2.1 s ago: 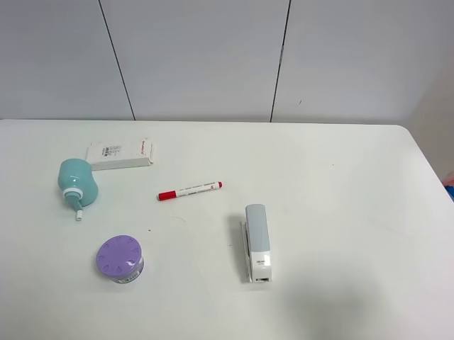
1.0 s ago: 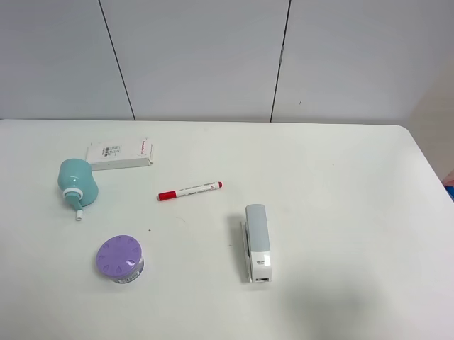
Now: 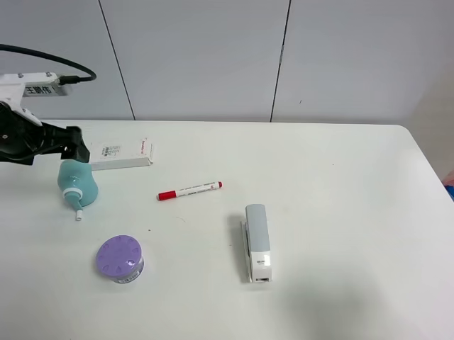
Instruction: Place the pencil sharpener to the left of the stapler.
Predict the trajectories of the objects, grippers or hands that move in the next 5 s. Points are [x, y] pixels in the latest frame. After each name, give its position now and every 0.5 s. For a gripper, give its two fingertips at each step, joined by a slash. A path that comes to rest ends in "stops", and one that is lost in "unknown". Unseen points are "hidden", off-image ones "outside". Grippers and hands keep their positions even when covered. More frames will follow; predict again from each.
teal pencil sharpener: [77, 185] [77, 185] [77, 185] [77, 185] [77, 185] [77, 185] [77, 185] [77, 185] [77, 185] [79, 181] [104, 178]
black robot gripper: [87, 161]/[31, 164] [93, 175]/[41, 176] [95, 180]/[45, 180] [98, 181]/[49, 182] [100, 173]/[52, 174] [103, 186]/[56, 188] [101, 187]/[57, 188] [97, 187]/[60, 187] [96, 187]/[60, 187] [99, 183]/[61, 182] [123, 181]/[86, 177]

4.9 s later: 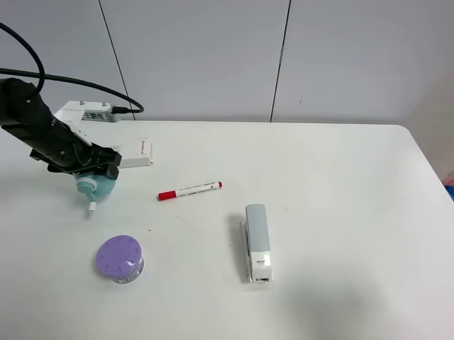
teal pencil sharpener: [95, 176] [151, 188] [180, 207] [186, 208] [188, 207] [195, 220] [201, 229] [205, 229] [207, 233] [209, 237] [210, 238]
black robot gripper: [114, 178]/[77, 175] [169, 196]/[133, 186] [196, 218]/[163, 203] [200, 224]/[171, 203] [197, 230]/[176, 201] [201, 244]/[184, 211] [207, 255]/[190, 220] [211, 253]/[193, 219] [213, 257]/[195, 223] [215, 261]/[197, 227] [218, 262]/[196, 225]

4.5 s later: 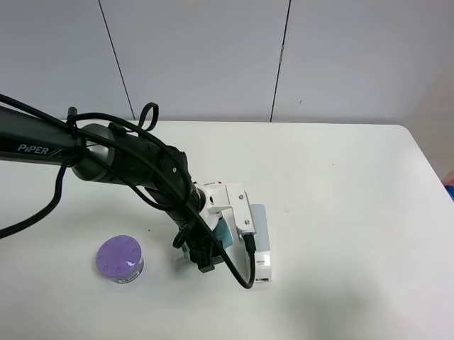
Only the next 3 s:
black robot gripper: [215, 261]/[197, 227] [218, 262]/[196, 225] [221, 263]/[194, 222] [222, 246]/[194, 205] [216, 201]/[185, 166] [112, 69]/[70, 65] outside

